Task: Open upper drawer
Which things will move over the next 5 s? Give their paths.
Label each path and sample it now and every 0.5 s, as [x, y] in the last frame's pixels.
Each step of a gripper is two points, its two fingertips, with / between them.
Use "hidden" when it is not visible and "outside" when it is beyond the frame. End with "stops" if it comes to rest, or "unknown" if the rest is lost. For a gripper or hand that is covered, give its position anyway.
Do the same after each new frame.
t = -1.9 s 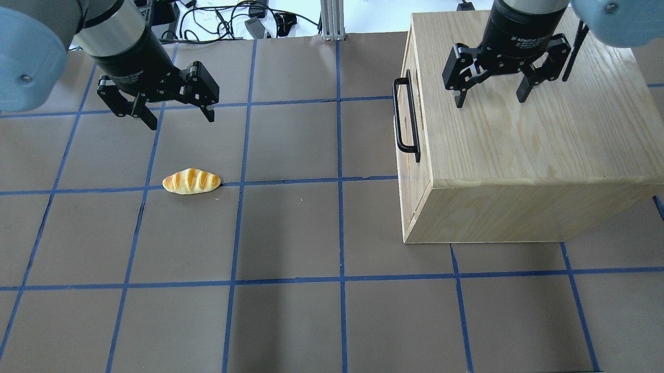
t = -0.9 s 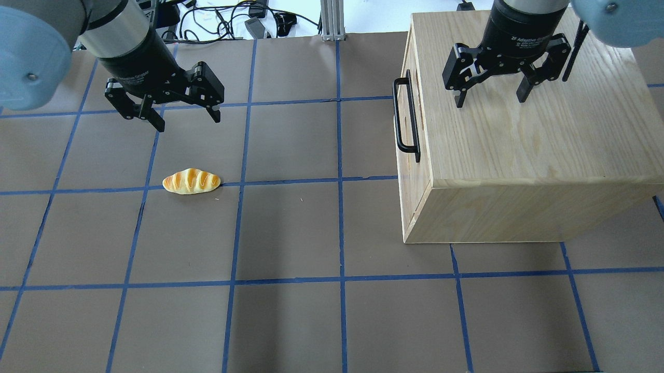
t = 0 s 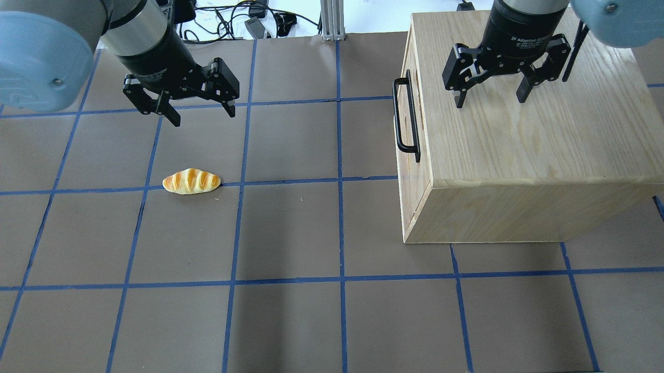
robot's left gripper: [179, 122]/[229, 114] [213, 118]/[262, 110] [272, 115]/[316, 103] [307, 118]/[350, 104] [338, 125]/[381, 110] [353, 131]/[396, 117] [359, 135]/[403, 120] [361, 136]/[404, 122] stops

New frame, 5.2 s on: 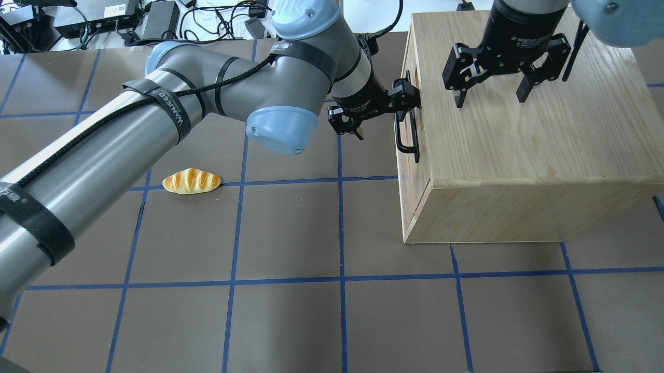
wooden upper drawer with black handle: [507, 117] [505, 117] [505, 117] [505, 117] [503, 117] [497, 117] [488, 118] [479, 118] [468, 118] [456, 119] [452, 119]
robot's left gripper: [364, 137]/[406, 124] [361, 134]/[405, 121] [361, 133]/[405, 118] [361, 136]/[404, 121] [357, 137]/[399, 122] [349, 132]/[392, 119] [341, 130]/[384, 117] [328, 128]/[371, 115] [316, 124]/[359, 111] [305, 122]/[349, 111] [290, 120]/[334, 109]

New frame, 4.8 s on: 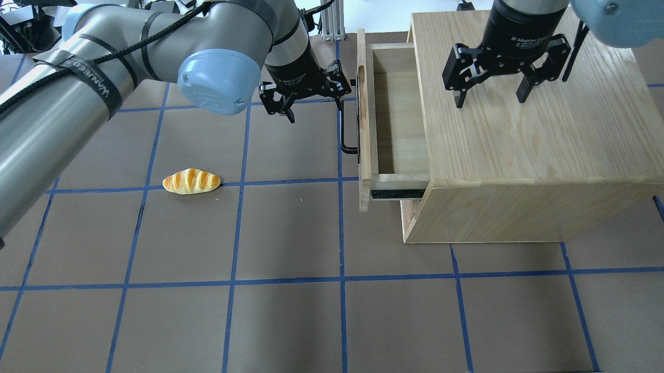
wooden upper drawer with black handle: [452, 119] [452, 119] [452, 119] [452, 119] [452, 119] [450, 119] [446, 119] [440, 119] [435, 119] [427, 120] [420, 120]
robot's left gripper: [297, 120]/[340, 108] [288, 120]/[331, 109] [294, 121]/[338, 110] [298, 122]/[341, 110] [301, 123]/[343, 112] [300, 124]/[343, 113] [297, 123]/[340, 113] [291, 122]/[334, 111] [286, 119]/[329, 110] [278, 118]/[322, 109] [270, 119]/[313, 111]

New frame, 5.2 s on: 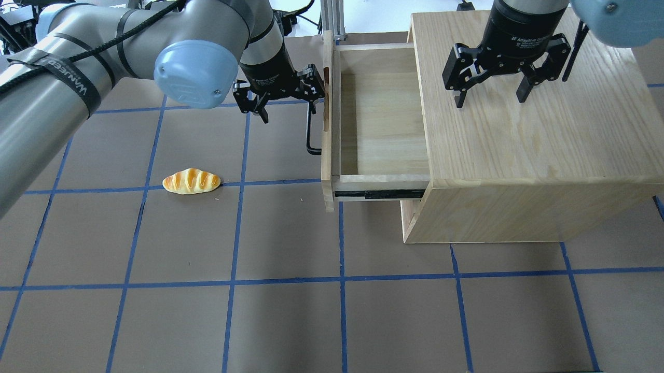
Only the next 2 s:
wooden upper drawer with black handle: [418, 120] [404, 120] stops
robot's left gripper: [267, 120]/[310, 112] [254, 119]/[298, 112] [243, 118]/[288, 111] [199, 104]/[249, 99] [135, 99]/[188, 96]

